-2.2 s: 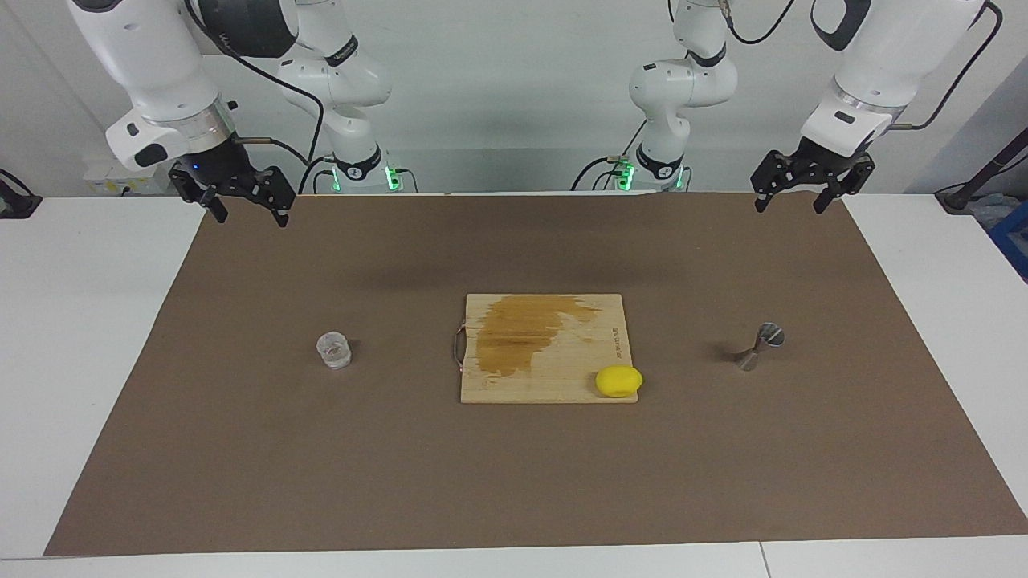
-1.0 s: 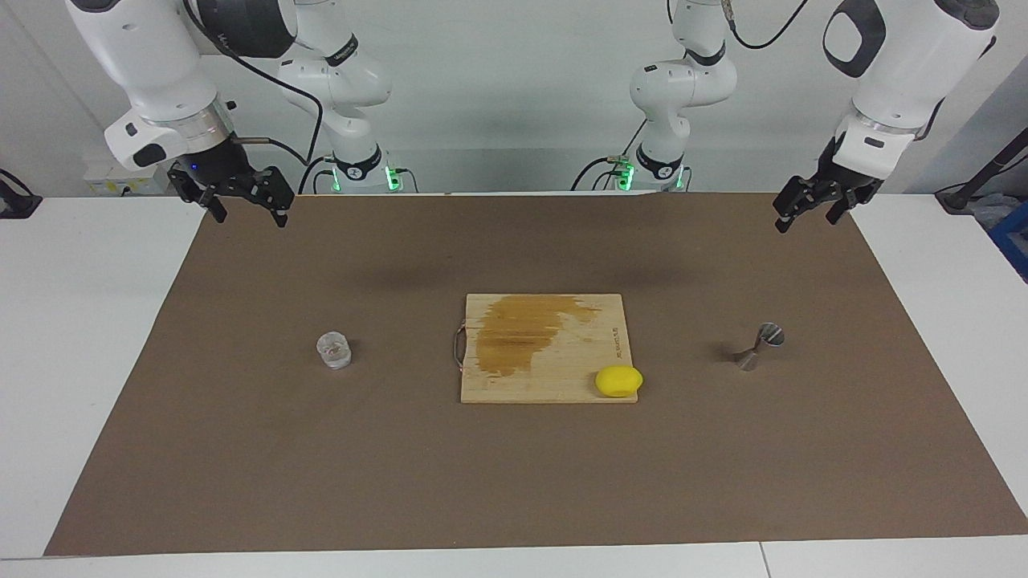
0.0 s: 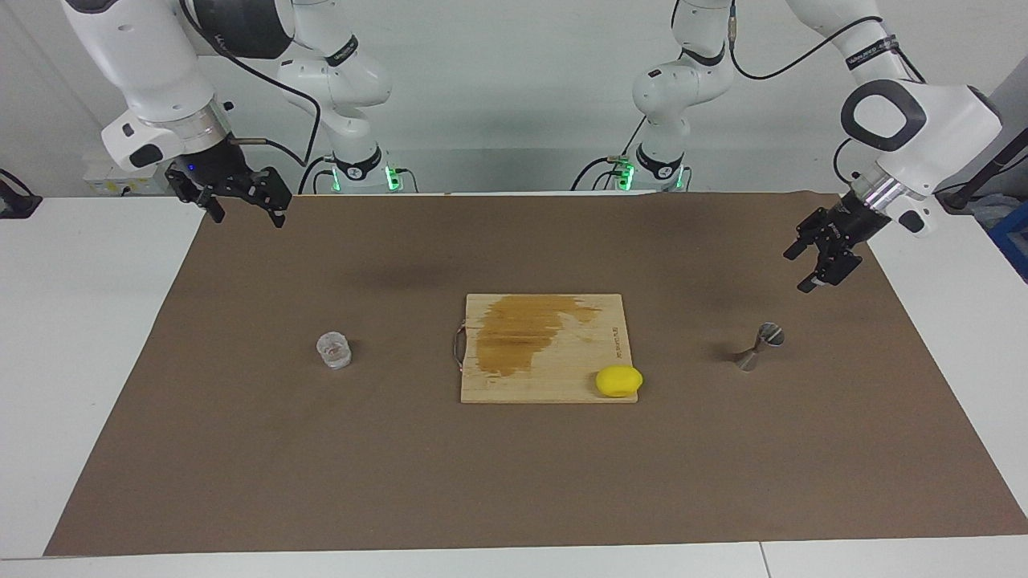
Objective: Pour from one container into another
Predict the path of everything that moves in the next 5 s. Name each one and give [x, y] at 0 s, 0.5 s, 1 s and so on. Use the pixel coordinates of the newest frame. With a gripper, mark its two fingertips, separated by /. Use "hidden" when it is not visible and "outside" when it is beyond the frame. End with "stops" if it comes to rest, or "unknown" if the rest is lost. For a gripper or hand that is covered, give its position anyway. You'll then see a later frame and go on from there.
robot's left gripper: [803, 287]/[790, 257] [807, 304]/[771, 275] [806, 309]/[764, 281] [802, 323]/[762, 298] [802, 328]/[761, 303] [802, 328]/[760, 303] [799, 328]/[757, 304] [788, 336]/[746, 312] [783, 339]/[744, 317] [784, 339]/[747, 319] [791, 341]/[754, 321]
robot's right gripper: [223, 216]/[279, 221] [224, 216]/[280, 221] [227, 217]/[282, 222] [226, 219]/[281, 224] [222, 221]/[276, 227] [224, 222]/[272, 233] [228, 233]/[260, 254] [240, 262]/[257, 293] [245, 292]/[250, 328] [248, 310]/[239, 351] [252, 316]/[240, 358]

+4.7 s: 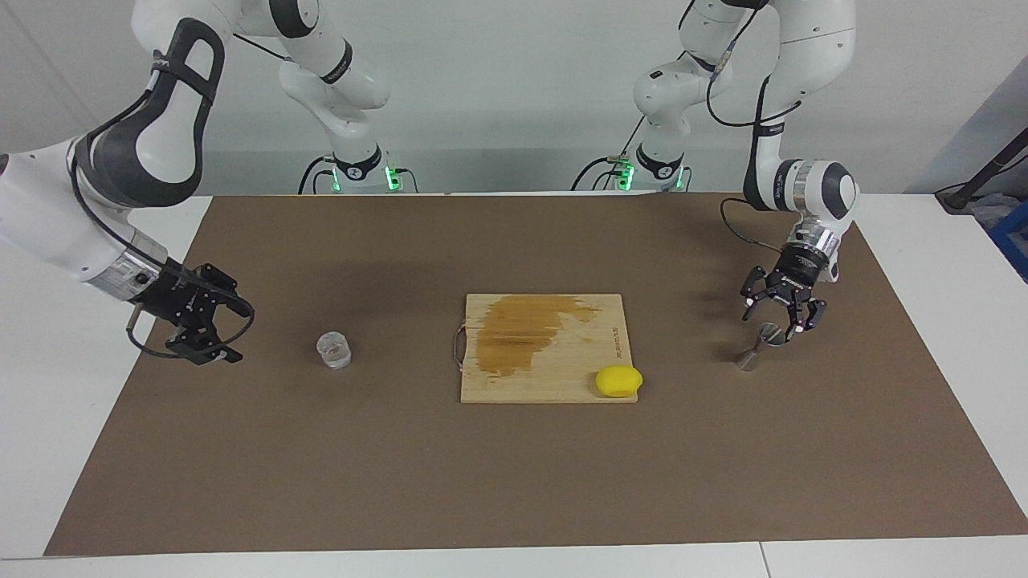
metal jigger: [760, 347] [760, 347] [760, 347] [760, 347] [760, 347] [761, 348] [762, 349] [756, 348] [716, 338] [661, 321] [607, 305]
robot's left gripper: [787, 340]/[750, 320] [794, 343]/[756, 324] [793, 346]/[755, 327] [787, 348]/[754, 331] [787, 348]/[756, 333] [787, 348]/[761, 335] [787, 348]/[762, 336] [790, 348]/[764, 335] [745, 341]/[720, 325] [684, 319]/[661, 299] [621, 302]/[602, 280]
robot's right gripper: [249, 314]/[238, 356] [260, 319]/[244, 363] [261, 323]/[243, 368] [274, 323]/[262, 367] [282, 319]/[275, 362] [283, 320]/[274, 364] [291, 318]/[284, 361] [294, 317]/[290, 356] [304, 320]/[301, 357] [307, 331]/[299, 368] [318, 329]/[315, 365]

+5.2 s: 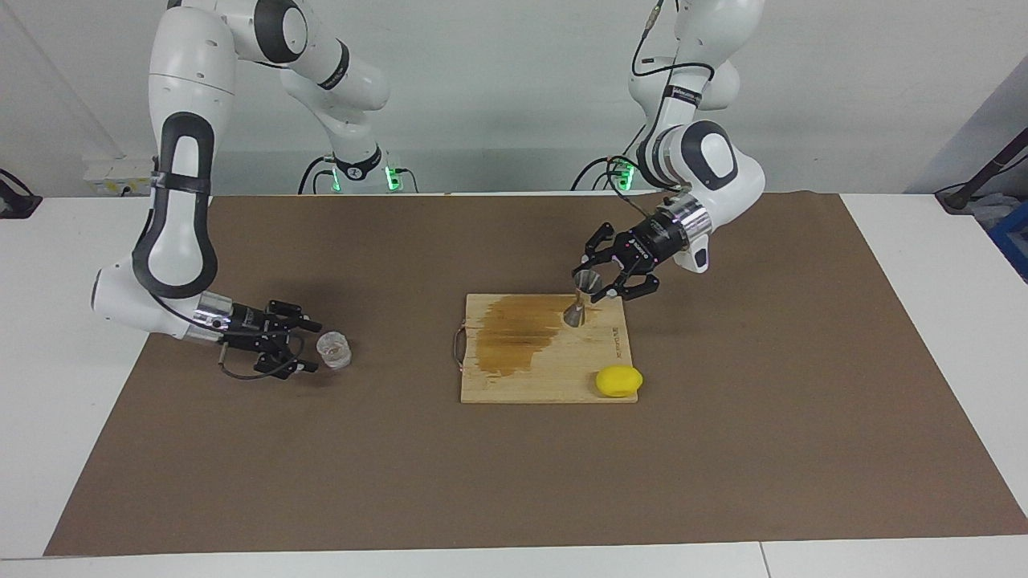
small clear glass cup: [334, 350] [334, 350] [334, 350] [334, 350] [334, 350] [334, 350] [334, 350] [334, 350] [334, 349] [336, 346] [368, 339]
metal jigger: [580, 299] [538, 302] [525, 307] [511, 316] [506, 326] stops
robot's left gripper: [597, 299]/[579, 277] [543, 307]/[527, 285] [527, 318]/[513, 295] [511, 326]/[498, 304] [512, 332]/[498, 310] [510, 335]/[496, 314] [510, 336]/[496, 315] [520, 341]/[495, 305] [514, 337]/[488, 299] [531, 323]/[499, 284] [580, 326]/[543, 286]
robot's right gripper: [319, 329]/[316, 365] [328, 333]/[325, 370] [328, 331]/[323, 370] [334, 331]/[329, 370] [340, 330]/[336, 369] [342, 332]/[339, 368] [346, 335]/[343, 369] [344, 335]/[341, 369] [342, 342]/[339, 365] [342, 343]/[338, 364] [372, 337]/[369, 360]

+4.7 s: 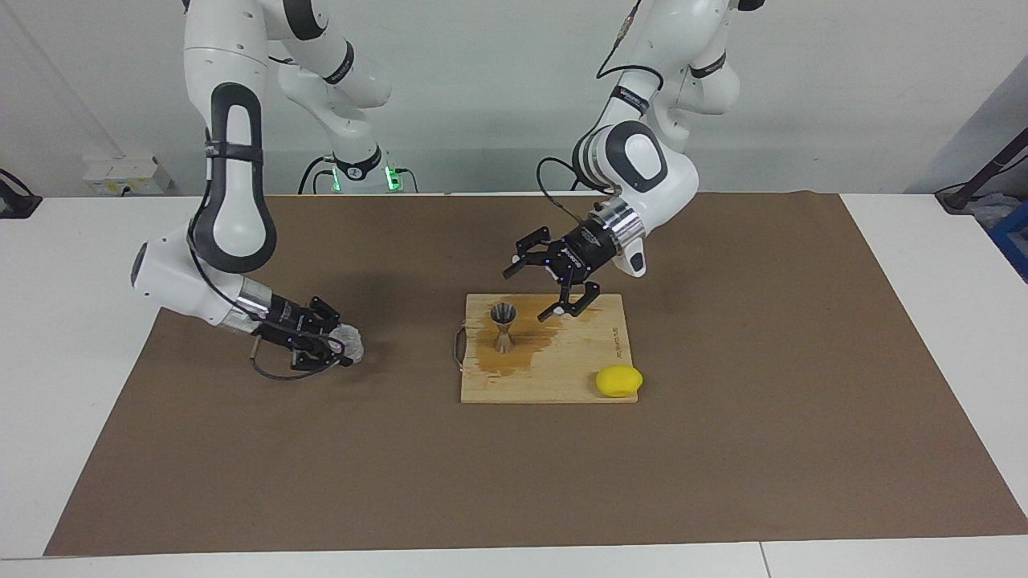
small clear glass cup: [345, 344] [381, 337] [427, 326] [469, 317] [485, 317] [480, 320] stops
robot's left gripper: [542, 318]/[509, 278] [602, 330]/[566, 289] [690, 334]/[660, 294] [726, 338]/[706, 301] [737, 334]/[734, 301] [767, 313]/[786, 290] [765, 267]/[809, 259] [765, 201]/[817, 201] stops
robot's right gripper: [353, 339]/[349, 361] [385, 334]/[383, 358] [424, 326]/[425, 349] [465, 318]/[468, 340] [475, 316]/[480, 337] [473, 316]/[482, 335] [466, 319]/[477, 338] [469, 318]/[482, 335] stops

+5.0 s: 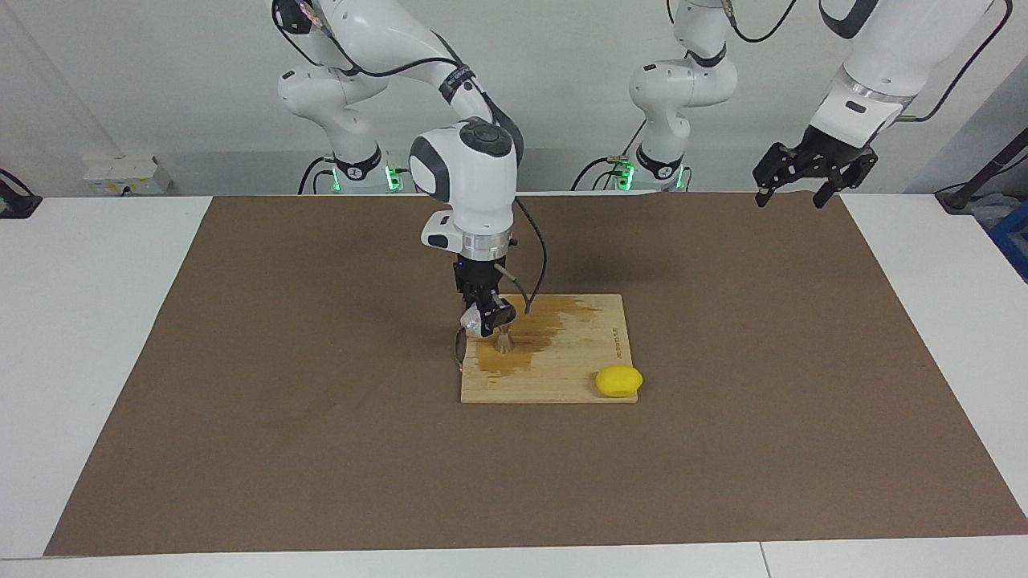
small clear glass cup: [477, 320] [474, 321] [468, 323] [419, 334] [366, 346] [349, 350] [337, 346] stops
robot's right gripper: [471, 316]/[485, 333] [469, 317]/[480, 335] [464, 320]/[470, 340] [418, 333]/[419, 356] [367, 342]/[365, 365] [346, 344]/[343, 365] [337, 337]/[334, 358] [335, 328]/[328, 364] [298, 321]/[289, 357] [301, 304]/[321, 332] [298, 297]/[339, 311]

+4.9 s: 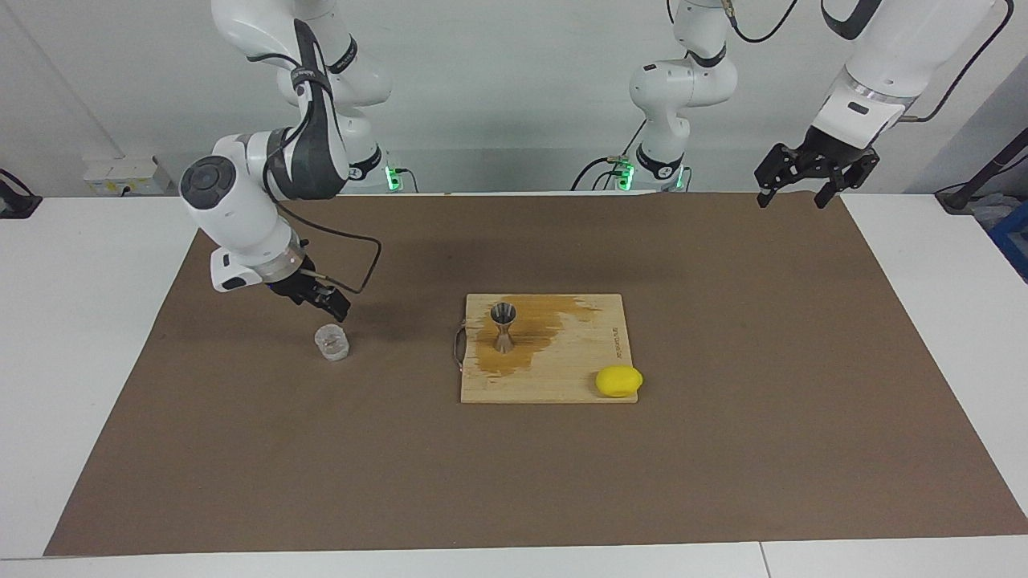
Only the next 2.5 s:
robot's right gripper: [302, 301]/[340, 318] [263, 254]/[312, 265] [209, 210]/[268, 220] [212, 210]/[271, 218] stops

